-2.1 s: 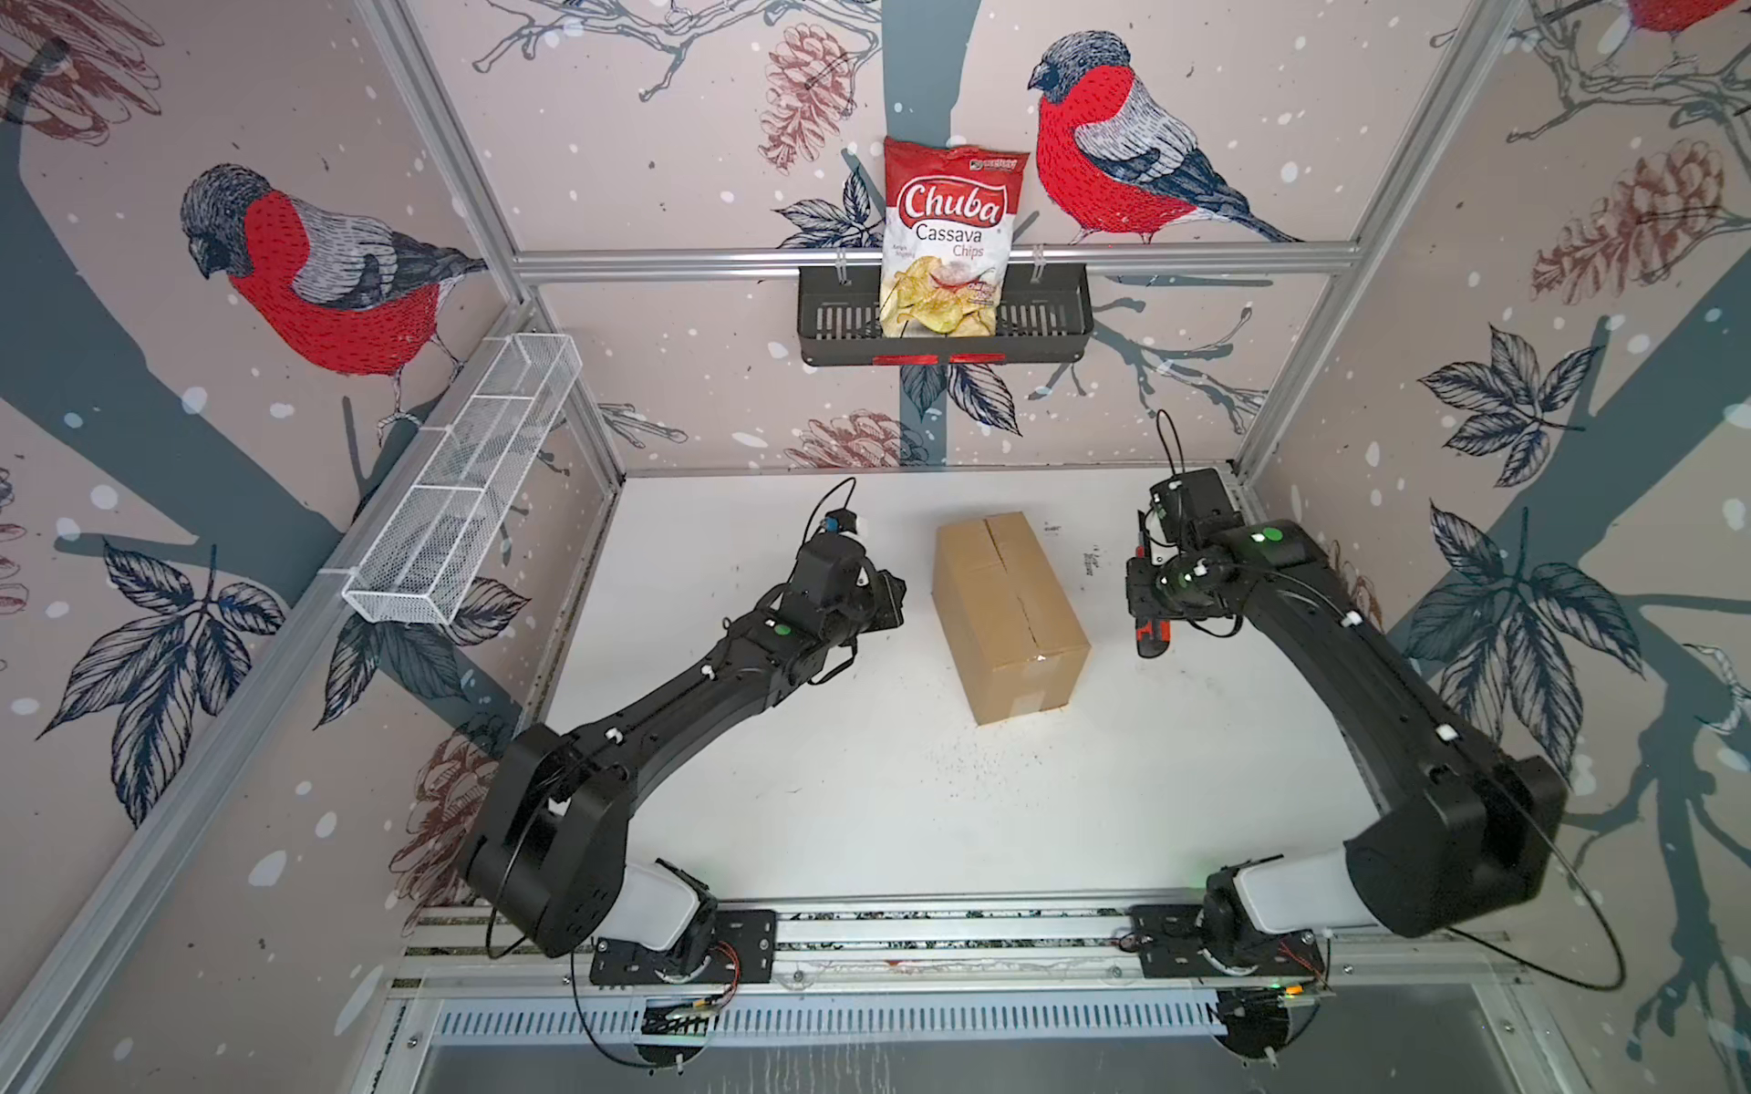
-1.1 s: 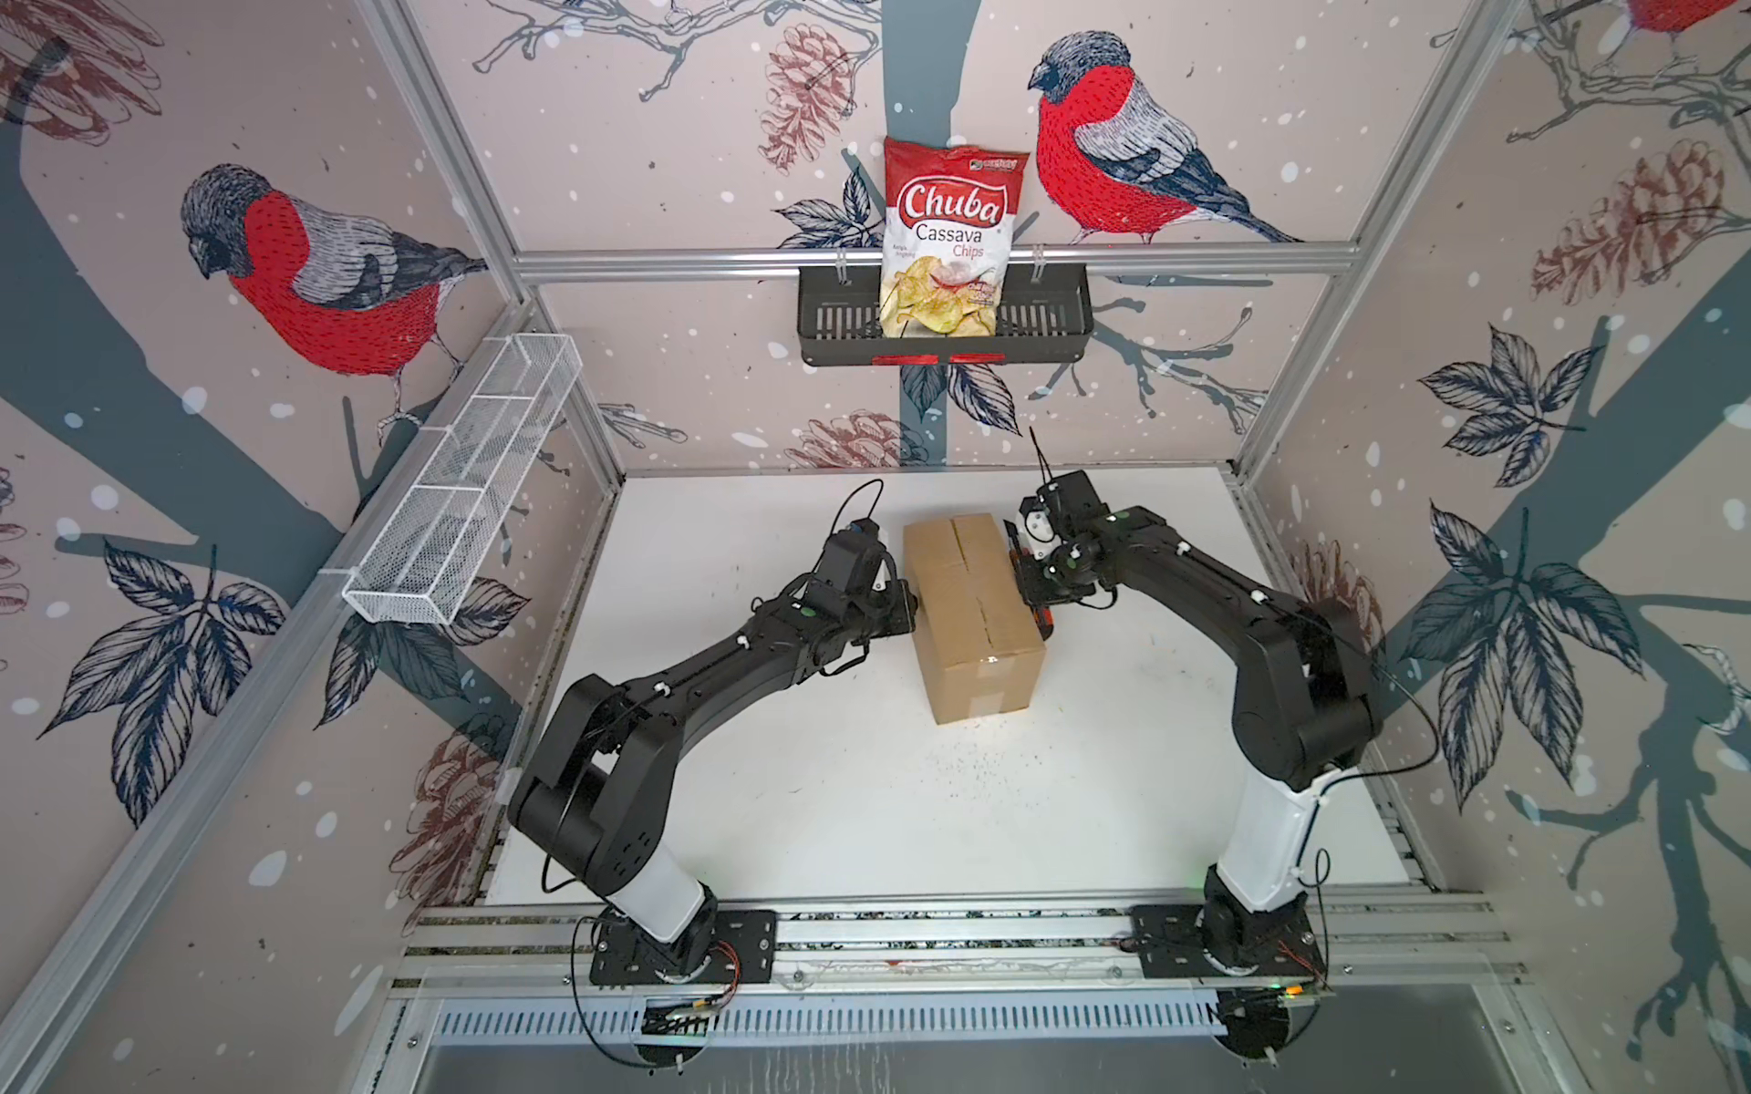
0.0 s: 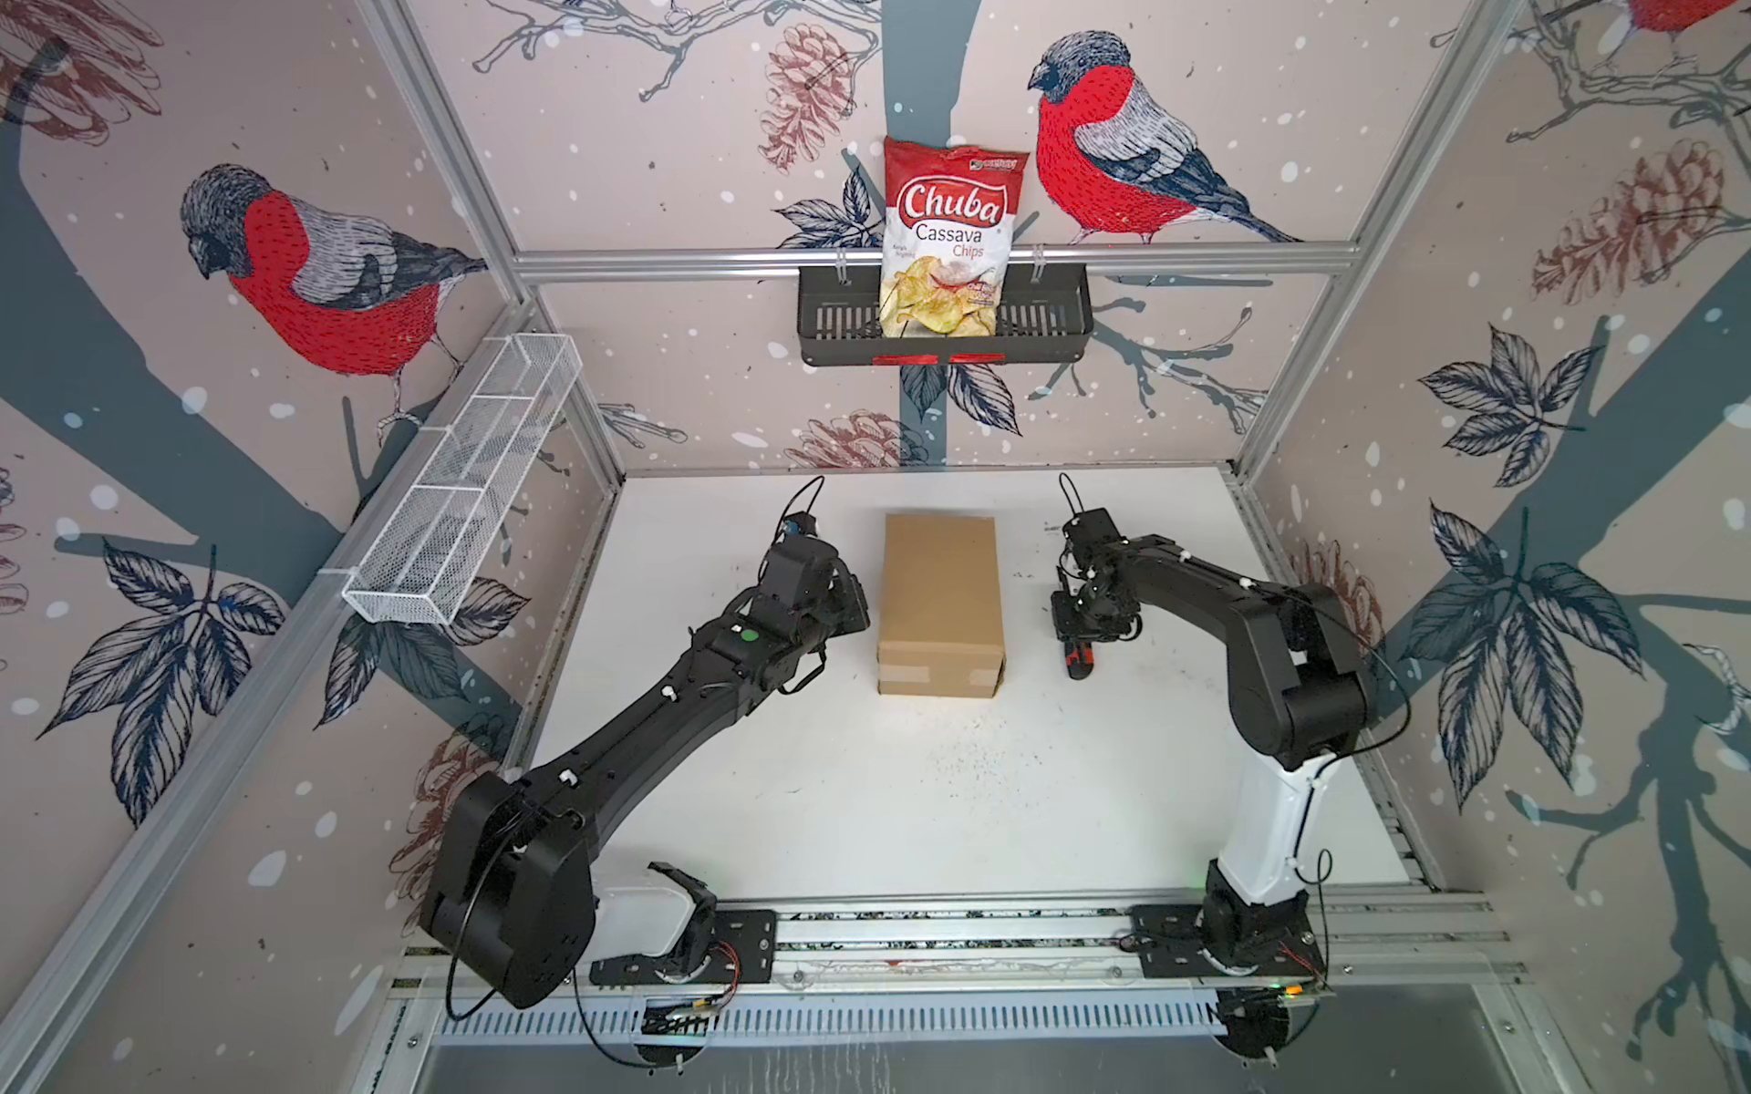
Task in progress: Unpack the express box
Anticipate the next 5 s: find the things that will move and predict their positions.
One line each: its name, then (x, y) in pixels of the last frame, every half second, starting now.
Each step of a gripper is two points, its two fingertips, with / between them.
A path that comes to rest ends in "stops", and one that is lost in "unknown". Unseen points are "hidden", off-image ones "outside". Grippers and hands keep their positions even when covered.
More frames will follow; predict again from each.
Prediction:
brown cardboard box: (941, 602) (941, 602) (941, 602) (941, 602) (941, 600) (940, 592) (939, 584) (924, 577) (905, 589) stops
robot's left gripper: (848, 591)/(860, 588) (877, 569)/(888, 568) (886, 564)/(897, 563) (881, 572)/(891, 571) (858, 586)/(866, 585) (869, 617)/(874, 616) (887, 609)/(891, 608) (878, 617)/(883, 615) (850, 671)/(859, 669) (833, 648)/(848, 644) (856, 582)/(883, 575)
robot's right gripper: (1061, 636)/(1080, 636) (1060, 637)/(1087, 638) (1061, 605)/(1093, 608) (1011, 587)/(1029, 589) (1000, 584)/(1018, 586) (992, 578)/(1009, 580) (989, 568)/(1006, 569) (969, 547)/(987, 547) (918, 568)/(934, 567) (945, 548)/(974, 549) (1065, 606)/(1113, 615)

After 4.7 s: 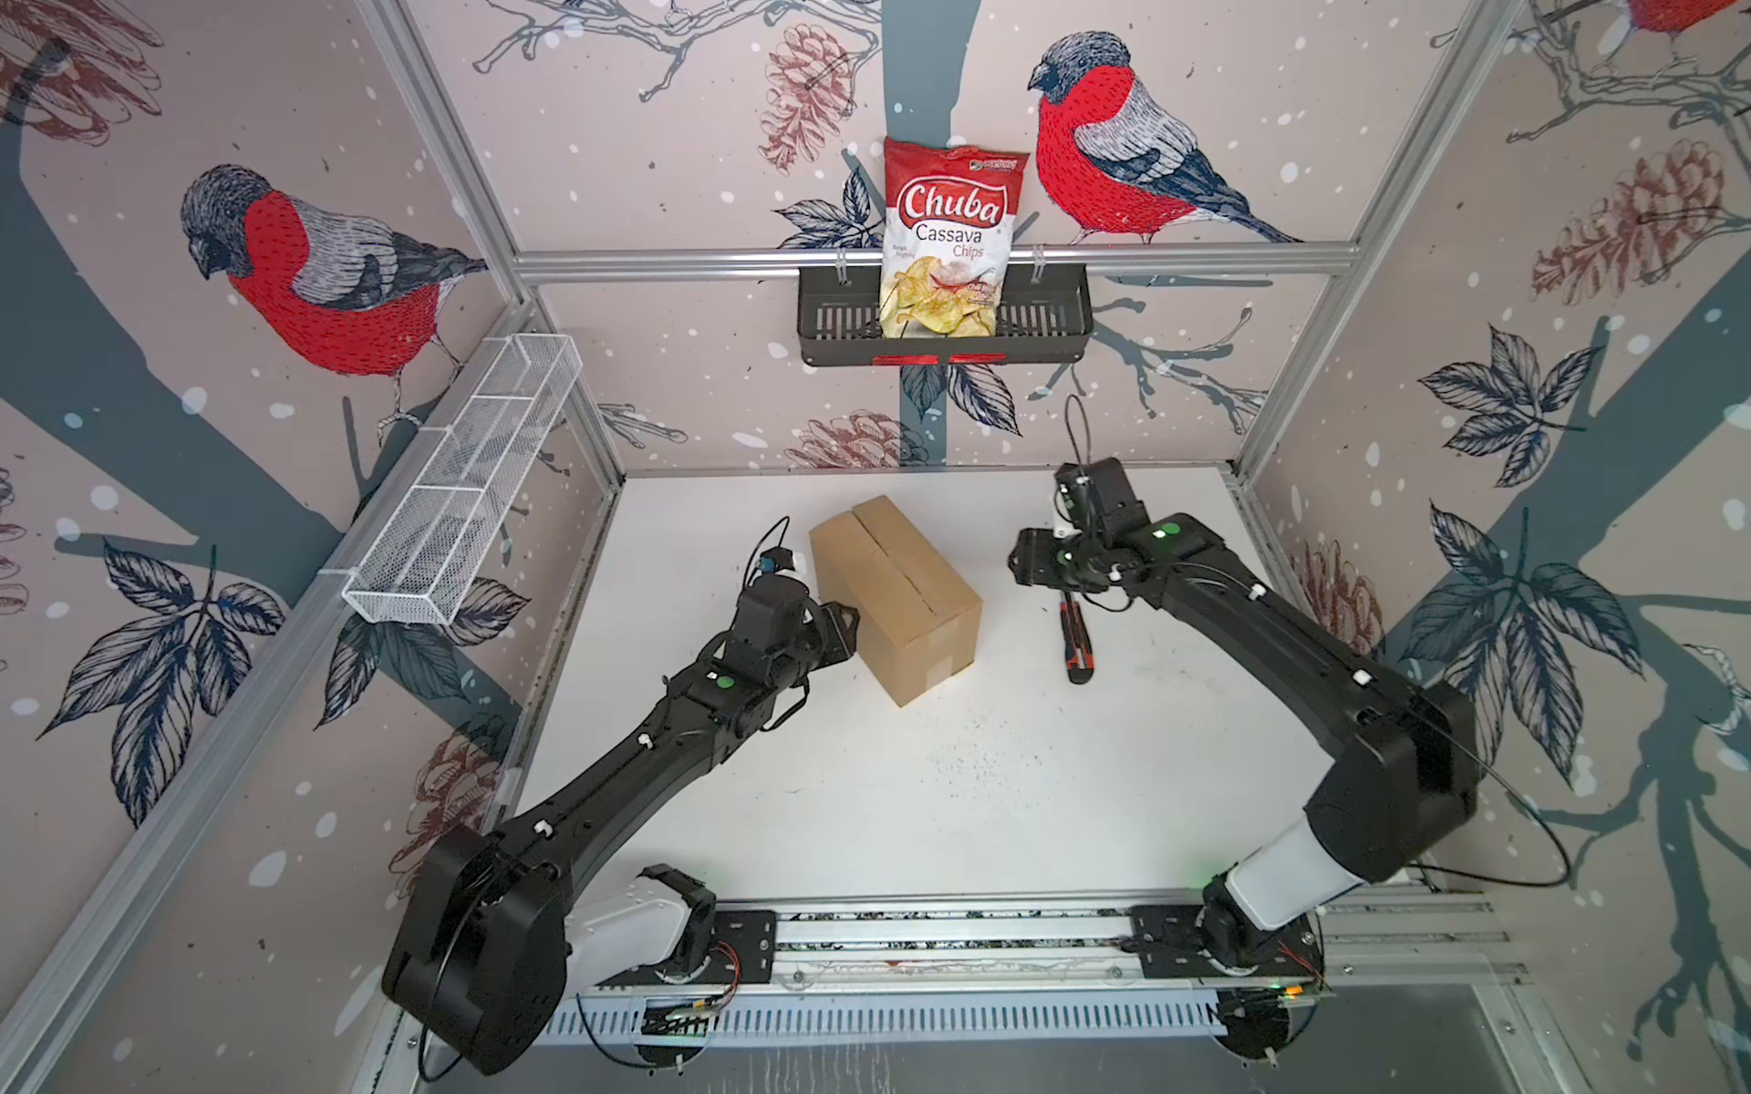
red and black utility knife: (1075, 632) (1075, 632) (1075, 632) (1075, 621) (1081, 593) (1081, 582) (1076, 580) (1074, 577) (1074, 564) (1072, 542) (1072, 505)
robot's left gripper: (835, 621)/(857, 614) (870, 566)/(898, 560) (880, 558)/(909, 552) (892, 551)/(920, 545) (949, 550)/(986, 545) (1033, 547)/(1065, 545) (1067, 558)/(1087, 556) (1083, 555)/(1089, 554) (1085, 549)/(1090, 548) (1073, 514)/(1078, 512) (1060, 456)/(1063, 452)
robot's right gripper: (1008, 561)/(1049, 566) (1065, 625)/(1113, 633) (1056, 644)/(1095, 650) (1068, 655)/(1084, 657) (1074, 618)/(1095, 621) (1073, 611)/(1095, 613) (1069, 611)/(1090, 612) (1065, 611)/(1086, 612) (1068, 606)/(1092, 608) (1081, 586)/(1110, 594) (1077, 551)/(1093, 560)

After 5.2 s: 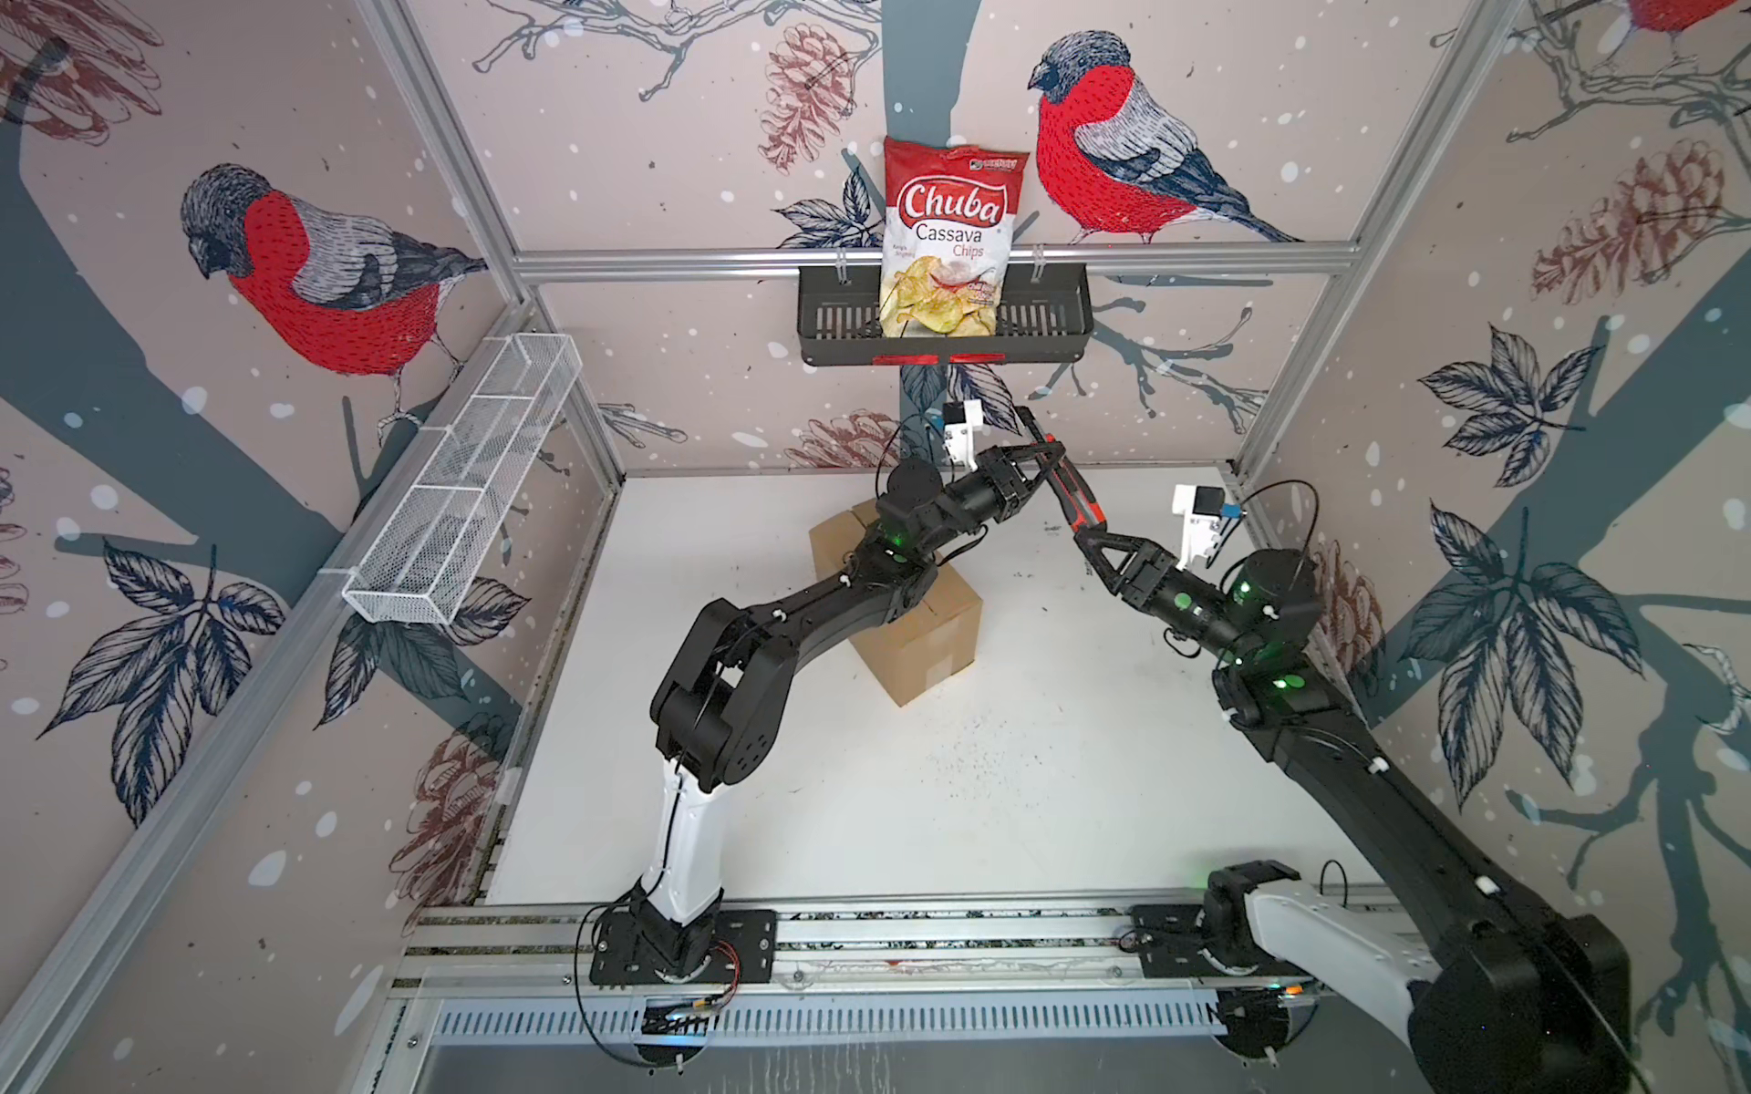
red and black utility knife: (1072, 490) (1085, 484) (1086, 487) (1088, 479) (1089, 476) (1091, 476) (1098, 474) (1108, 472) (1086, 488) (1058, 520) (1026, 540)
robot's left gripper: (1061, 450)/(1063, 447) (1082, 447)/(1083, 443) (1084, 455)/(1084, 452) (1086, 446)/(1086, 442) (1086, 444)/(1087, 441) (1087, 444)/(1087, 441) (1097, 450)/(1099, 444) (1096, 482)/(1104, 473) (1003, 520)/(1018, 517) (791, 561)/(802, 552) (777, 579)/(786, 571)
robot's right gripper: (1079, 534)/(1092, 542) (1073, 502)/(1081, 509) (1073, 497)/(1079, 503) (1077, 485)/(1081, 489) (1080, 482)/(1083, 485) (1082, 482)/(1083, 484) (1093, 482)/(1094, 484) (1102, 481)/(1105, 483) (1087, 485)/(1091, 486) (1053, 532)/(1059, 533) (1019, 545)/(1026, 545)

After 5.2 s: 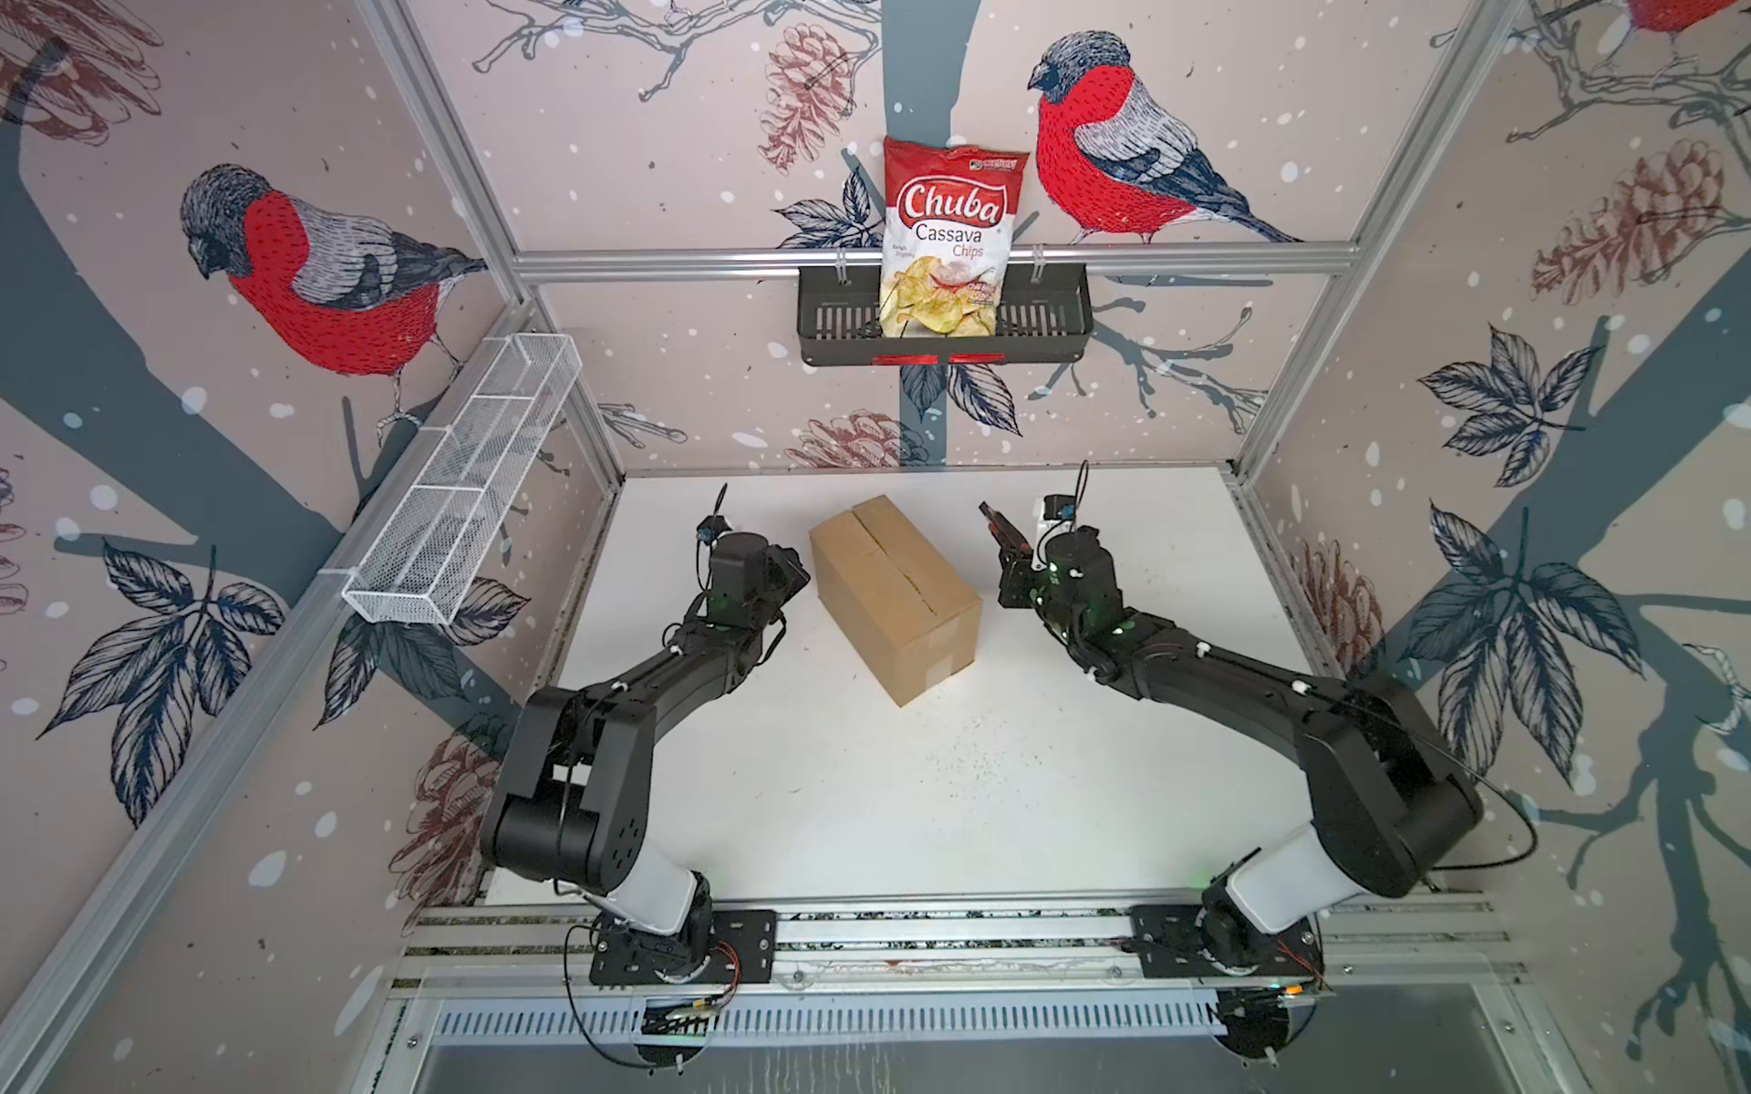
red and black utility knife: (1010, 544) (991, 551) (984, 563) (985, 566) (972, 552) (960, 539) (939, 532) (915, 538) (906, 536) hidden hidden
robot's left gripper: (786, 560)/(794, 552) (790, 535)/(797, 528) (814, 528)/(821, 522) (804, 541)/(822, 526) (821, 558)/(856, 536) (848, 579)/(882, 559) stops
robot's right gripper: (1004, 551)/(1011, 552) (988, 557)/(994, 557) (969, 576)/(976, 575) (1003, 562)/(1011, 562) (988, 535)/(996, 535) (957, 538)/(965, 537) (937, 545)/(945, 543) (915, 546)/(923, 544) stops

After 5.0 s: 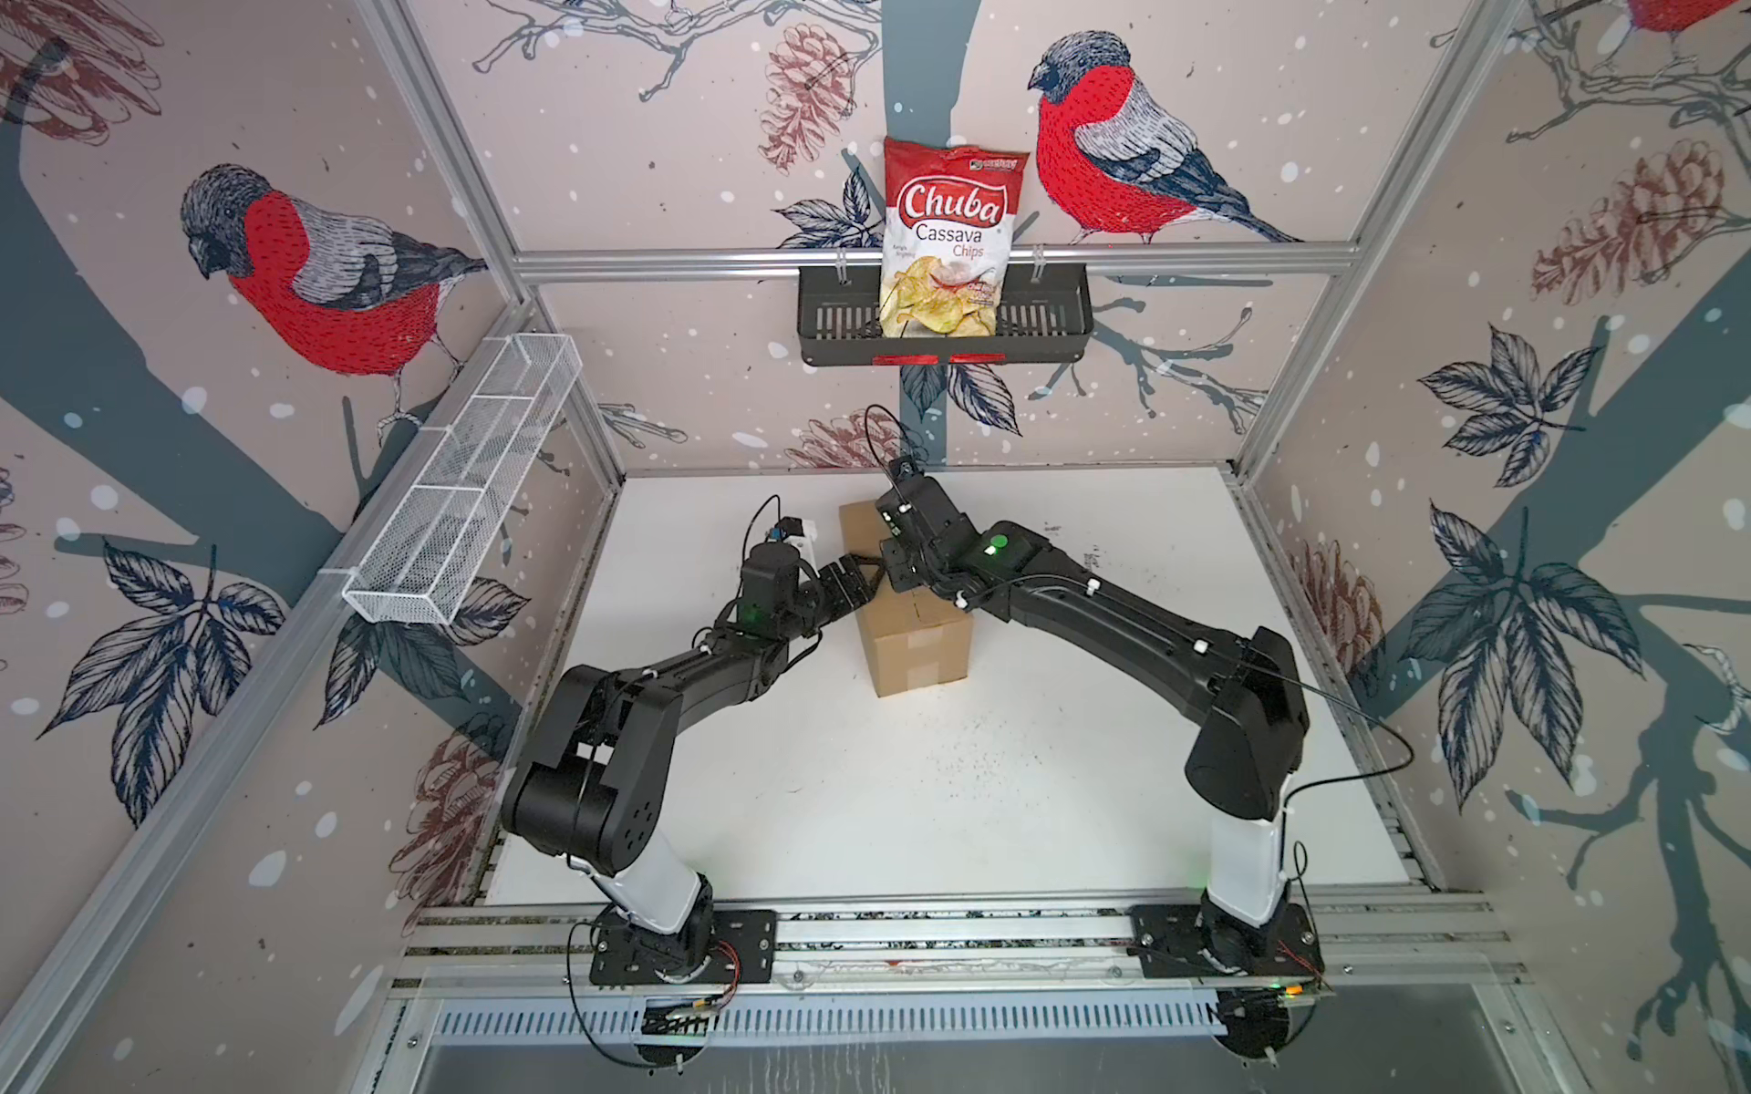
robot's left gripper: (853, 584)/(884, 566) (854, 584)/(883, 566) (854, 584)/(884, 566) (855, 584)/(885, 566) (854, 584)/(884, 566) (857, 585)/(886, 566) (855, 586)/(884, 567) (852, 592)/(884, 571) (878, 641)/(915, 626) (876, 657)/(914, 641) (870, 647)/(907, 629)
robot's right gripper: (904, 541)/(912, 538) (907, 554)/(915, 551) (914, 569)/(921, 566) (915, 579)/(923, 576) (918, 587)/(925, 585) (923, 597)/(931, 595) (923, 602)/(931, 599) stops

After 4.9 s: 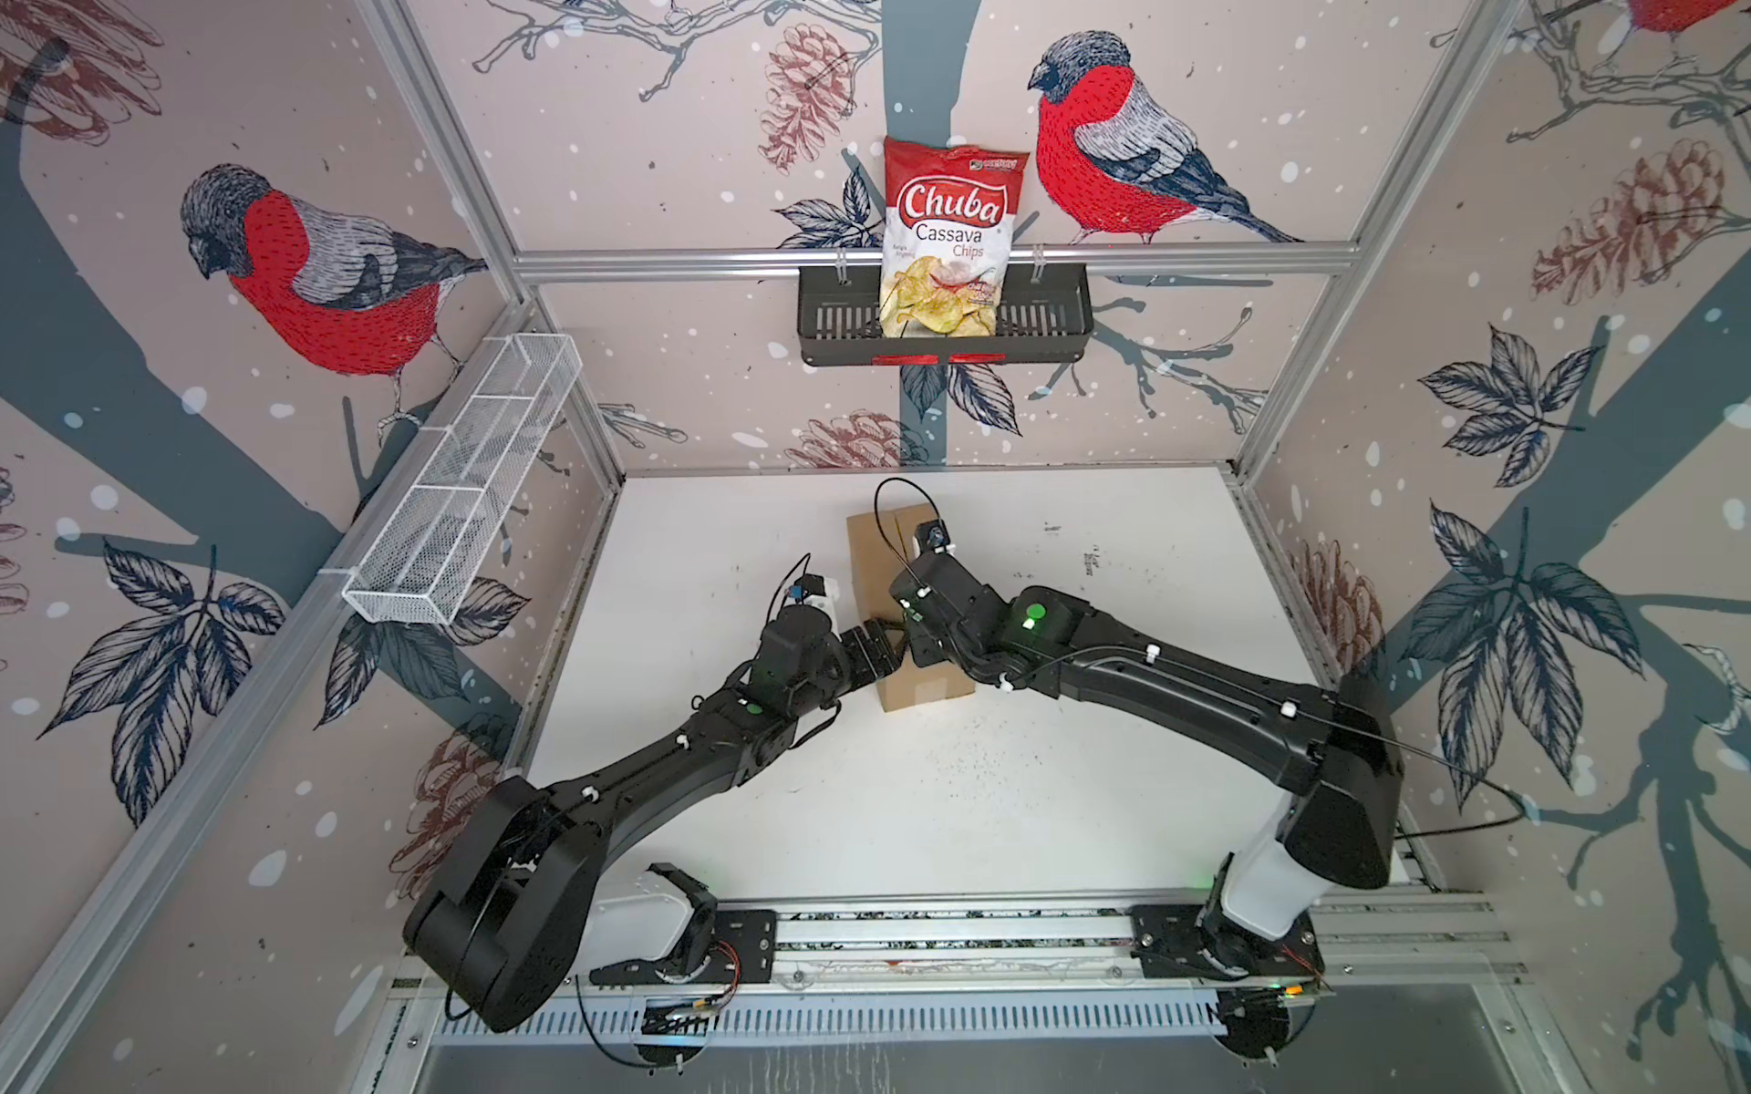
robot's right gripper: (926, 613)/(935, 610) (928, 622)/(935, 619) (932, 632)/(939, 629) (933, 638)/(942, 636) (935, 646)/(943, 644) (935, 655)/(943, 652) (935, 666)/(943, 663) (941, 677)/(949, 674) (953, 680)/(962, 677) (948, 639)/(957, 637) (930, 627)/(939, 625)

